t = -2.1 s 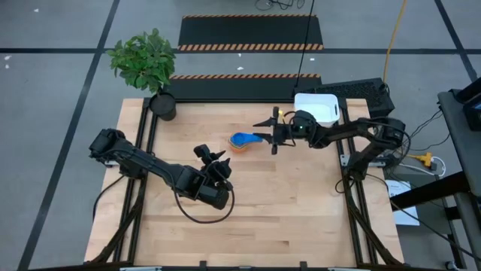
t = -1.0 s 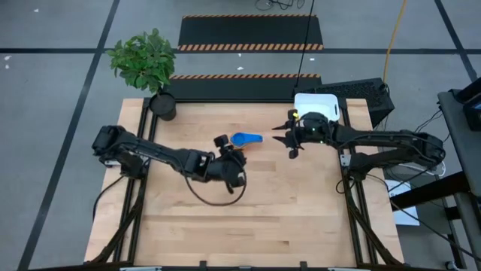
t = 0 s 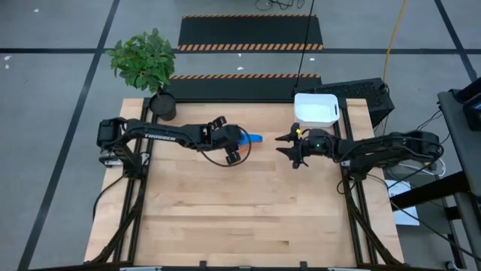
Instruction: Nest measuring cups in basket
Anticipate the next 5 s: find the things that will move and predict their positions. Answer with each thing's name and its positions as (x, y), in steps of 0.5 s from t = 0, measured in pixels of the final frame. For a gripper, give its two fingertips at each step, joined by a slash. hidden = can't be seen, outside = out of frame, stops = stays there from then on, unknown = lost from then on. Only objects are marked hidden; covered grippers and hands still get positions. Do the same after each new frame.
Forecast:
blue measuring cup: (246, 139) (246, 139) (245, 139) (242, 142) (239, 144) (238, 143) (238, 142) stops
robot's left gripper: (237, 135)/(239, 142) (233, 134)/(235, 140) (233, 132)/(236, 138) (229, 130)/(232, 136) (228, 130)/(231, 136) (226, 130)/(229, 136) (223, 133)/(226, 138) stops
robot's right gripper: (275, 148)/(275, 139) (274, 149)/(274, 141) (274, 149)/(274, 140) (274, 149)/(274, 140) (267, 152)/(265, 145) (249, 154)/(246, 149) (250, 154)/(247, 148) (254, 149)/(250, 145) (252, 148)/(248, 147) (249, 148)/(245, 149) (246, 150)/(243, 150)

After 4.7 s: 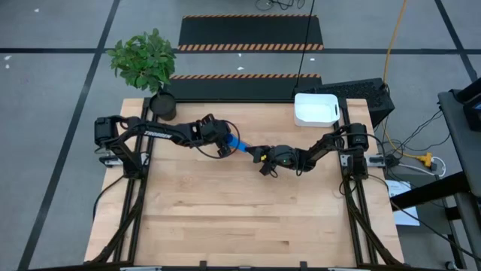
stack of orange and red measuring cups: (236, 144) (246, 139) (255, 135) (259, 133) stops
robot's left gripper: (224, 134)/(227, 140) (224, 134)/(226, 140) (223, 136)/(225, 142) (223, 135)/(225, 142) (228, 137)/(230, 144) (245, 140)/(247, 148) (244, 140)/(248, 148) (248, 136)/(253, 148) (246, 134)/(254, 151) (246, 137)/(252, 152) (244, 135)/(250, 150)
robot's right gripper: (249, 148)/(245, 149) (245, 147)/(242, 148) (245, 148)/(242, 148) (245, 143)/(244, 142) (251, 139)/(252, 136) (254, 151)/(259, 145) (286, 134)/(294, 126) (301, 126)/(310, 118) (290, 134)/(297, 125) (284, 141)/(291, 131) (284, 141)/(291, 131)

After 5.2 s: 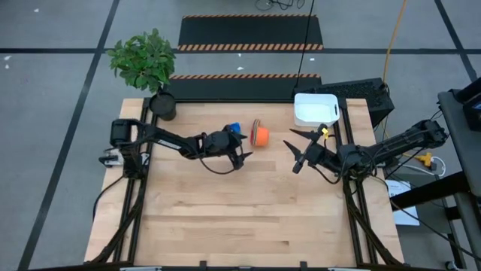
stack of orange and red measuring cups: (259, 133) (259, 133) (259, 133) (255, 136) (251, 138) (247, 141) (237, 164) (238, 169) stops
robot's left gripper: (248, 137)/(253, 152) (246, 132)/(254, 145) (255, 134)/(263, 147) (258, 135)/(264, 144) (260, 138)/(262, 143) (243, 148)/(243, 153) (225, 170)/(223, 174) (234, 169)/(226, 178) (223, 159)/(222, 174) (220, 130)/(223, 138) (222, 122)/(228, 127)

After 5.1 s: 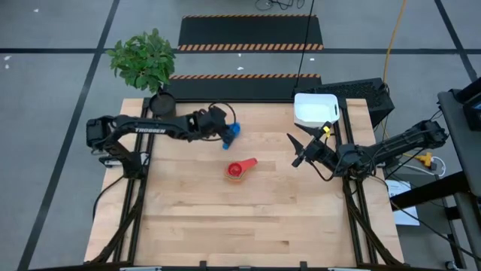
blue measuring cup: (232, 135) (232, 135) (232, 135) (233, 135) (237, 135) (244, 136) (250, 136) (256, 137) stops
robot's left gripper: (224, 121)/(230, 125) (221, 124)/(227, 127) (225, 125)/(230, 128) (224, 133)/(233, 138) (229, 135)/(237, 139) (233, 135)/(237, 138) (238, 137)/(239, 138) (247, 138)/(247, 138) (251, 130)/(251, 131) (247, 134)/(247, 135) (239, 136)/(239, 137)
robot's right gripper: (288, 134)/(295, 125) (287, 135)/(294, 126) (286, 138)/(292, 128) (286, 138)/(292, 128) (286, 138)/(292, 128) (286, 138)/(292, 128) (286, 138)/(292, 128) (286, 134)/(294, 125) (271, 140)/(277, 131) (259, 142)/(264, 134) (255, 146)/(260, 139)

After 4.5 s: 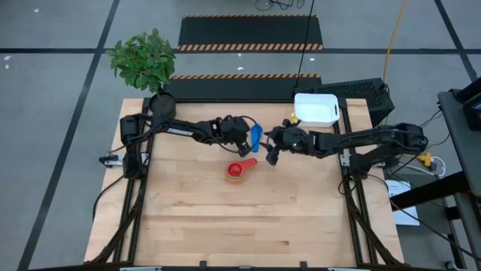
blue measuring cup: (256, 137) (256, 137) (256, 137) (254, 137) (252, 134) (253, 134) (261, 147) (250, 159) (240, 169) stops
robot's left gripper: (247, 134)/(247, 135) (239, 136)/(239, 137) (238, 136)/(239, 138) (241, 135)/(242, 136) (240, 134)/(241, 136) (238, 131)/(239, 132) (239, 142)/(240, 143) (242, 143)/(244, 146) (218, 134)/(221, 138) (217, 141)/(220, 146) (218, 140)/(221, 145)
robot's right gripper: (259, 142)/(264, 134) (255, 146)/(260, 139) (257, 148)/(262, 141) (250, 145)/(257, 137) (252, 141)/(255, 138) (256, 137)/(256, 137) (270, 150)/(270, 150) (258, 162)/(258, 162) (247, 175)/(247, 175) stops

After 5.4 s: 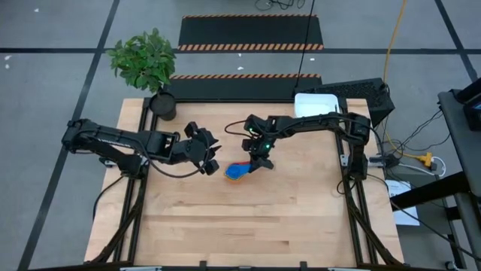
robot's left gripper: (218, 140)/(221, 145) (218, 140)/(221, 145) (218, 140)/(221, 145) (218, 140)/(221, 145) (221, 151)/(223, 156) (229, 156)/(230, 162) (234, 163)/(234, 168) stops
robot's right gripper: (248, 172)/(248, 172) (251, 170)/(250, 168) (248, 166)/(247, 160) (248, 167)/(246, 159) (258, 184)/(256, 176) (261, 180)/(260, 171) (263, 184)/(262, 176) (260, 189)/(260, 181) (253, 201)/(251, 192) (242, 203)/(241, 194) (243, 192)/(243, 183)

